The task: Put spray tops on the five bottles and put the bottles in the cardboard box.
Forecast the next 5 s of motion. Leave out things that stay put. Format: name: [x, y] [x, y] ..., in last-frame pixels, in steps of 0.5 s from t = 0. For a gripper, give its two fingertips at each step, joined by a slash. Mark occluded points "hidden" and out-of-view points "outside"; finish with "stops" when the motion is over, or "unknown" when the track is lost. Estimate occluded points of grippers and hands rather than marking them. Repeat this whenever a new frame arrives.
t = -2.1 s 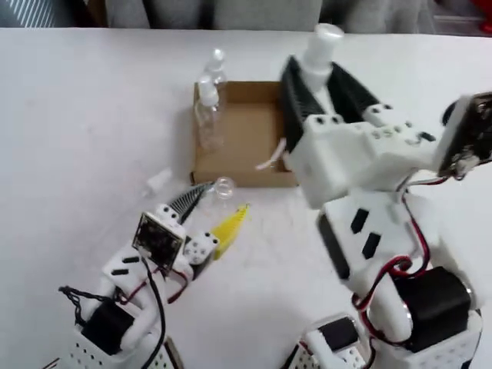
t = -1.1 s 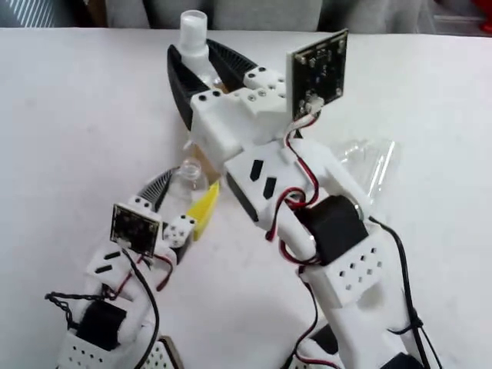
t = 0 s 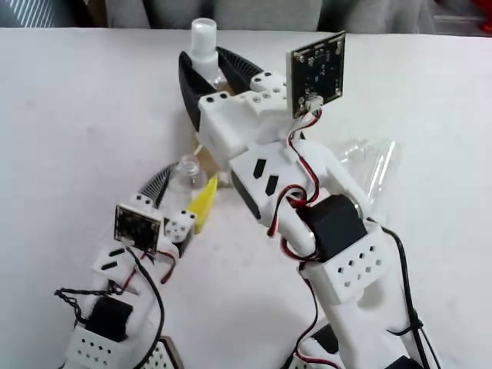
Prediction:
white spray top: [204, 62] [195, 71] [184, 92] [187, 123] [190, 148] [192, 151] [194, 153] [195, 154] [194, 154] [192, 154] [186, 154]
right gripper: [182, 52]/[216, 47] [173, 63]/[207, 57] [165, 85]/[196, 79] [171, 120]/[198, 113] [174, 145]/[200, 137] [176, 148]/[202, 140] [175, 148]/[216, 132] [208, 129]/[241, 117] [246, 107]/[254, 106] [212, 124]/[217, 122] [235, 147]/[242, 145]

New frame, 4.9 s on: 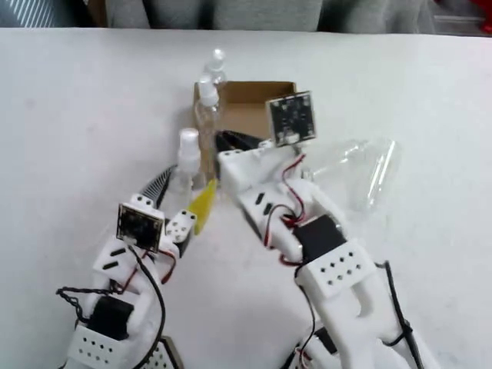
white spray top: [188, 157] [177, 144] [159, 127] [171, 81] [184, 89] [197, 97] [208, 106] [208, 115] [208, 124] [207, 130] [207, 131]
clear plastic bottle: [184, 188] [180, 169] [168, 151] [177, 115] [188, 122] [198, 130] [207, 137] [208, 143] [209, 149] [210, 153] [210, 154]
left gripper: [177, 165]/[216, 178] [164, 147]/[211, 156] [143, 126]/[202, 129] [161, 89]/[207, 98] [174, 97]/[216, 105] [187, 105]/[225, 112] [198, 112]/[234, 120] [198, 119]/[238, 129] [198, 126]/[243, 138] [194, 130]/[242, 143] [184, 128]/[235, 143]
right gripper: [217, 133]/[223, 131] [309, 201]/[317, 200] [320, 221]/[327, 221] [329, 234]/[337, 234] stops

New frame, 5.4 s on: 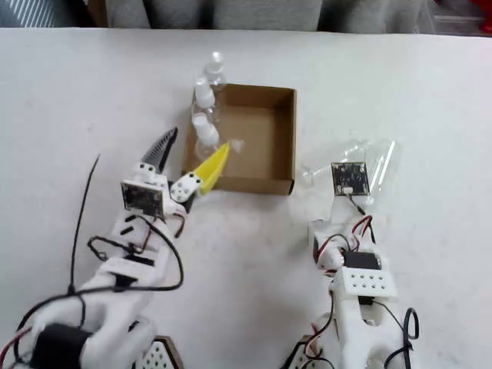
left gripper: [177, 127]/[229, 143] [165, 134]/[222, 150] [131, 130]/[141, 133] [139, 165]/[145, 166] [142, 196]/[149, 198] [133, 220]/[141, 222] [127, 227]/[135, 230] stops
right gripper: [328, 234]/[336, 234] [328, 234]/[336, 234] [337, 232]/[344, 233] [369, 215]/[379, 218] [390, 181]/[409, 187] [385, 162]/[413, 169] [369, 155]/[401, 162] [359, 163]/[390, 164] [351, 178]/[379, 173] [343, 192]/[369, 181] [298, 239]/[306, 217]

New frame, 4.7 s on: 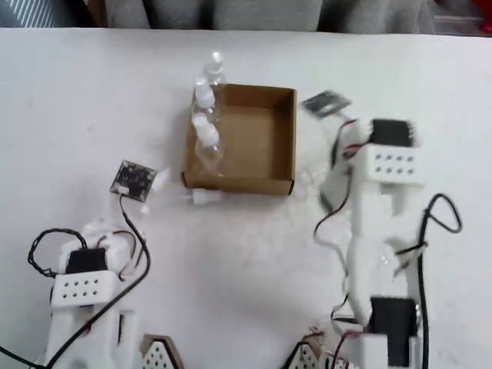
left gripper: [125, 226]/[133, 229] [125, 226]/[133, 229] [125, 226]/[133, 229] [133, 225]/[141, 229] [147, 224]/[154, 228] [161, 222]/[167, 228] [195, 236]/[199, 257] [241, 245]/[246, 285] [272, 235]/[282, 280] [281, 228]/[288, 272] [282, 226]/[287, 270]
right gripper: [340, 198]/[364, 184] [273, 262]/[271, 235] [260, 268]/[257, 239] [284, 271]/[288, 249] [328, 276]/[341, 268] [373, 281]/[394, 286] [399, 289]/[421, 301] [406, 296]/[425, 307] stops

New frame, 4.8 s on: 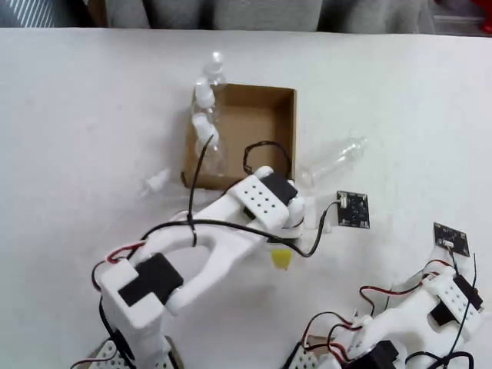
clear plastic bottle: [259, 253] [259, 253] [259, 248] [245, 247] [223, 246] hidden [90, 264] [83, 261] stops
left gripper: [280, 227]/[285, 270] [286, 226]/[289, 269] [286, 228]/[289, 258] [269, 236]/[268, 270] [226, 237]/[229, 268] [127, 245]/[150, 265] [87, 245]/[119, 254] [74, 238]/[108, 244] stops
right gripper: [404, 296]/[423, 307] [404, 296]/[423, 307] [404, 296]/[423, 307] [404, 296]/[423, 307] [399, 291]/[419, 302] [378, 268]/[400, 276] [298, 224]/[319, 217] [217, 209]/[236, 197] [187, 201]/[206, 191] [189, 193]/[208, 188] [197, 192]/[212, 189]

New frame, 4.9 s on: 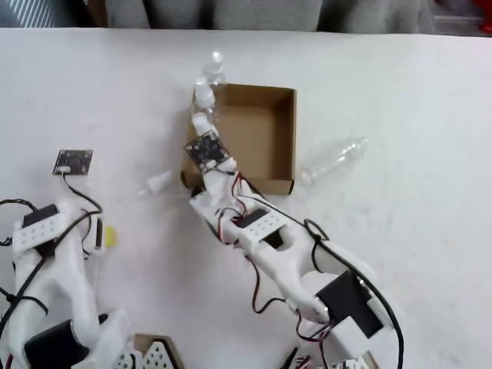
white spray top: [201, 200] [201, 202] [201, 202] [201, 202] [201, 203] [203, 207] [204, 211] stops
right gripper: [194, 190]/[211, 188] [206, 199]/[219, 193] [205, 187]/[218, 184] [192, 189]/[206, 186] [192, 191]/[205, 188] [201, 202]/[215, 198] [211, 213]/[225, 207] [195, 217]/[220, 205] [200, 218]/[221, 210] [199, 220]/[218, 209] [199, 221]/[215, 210]

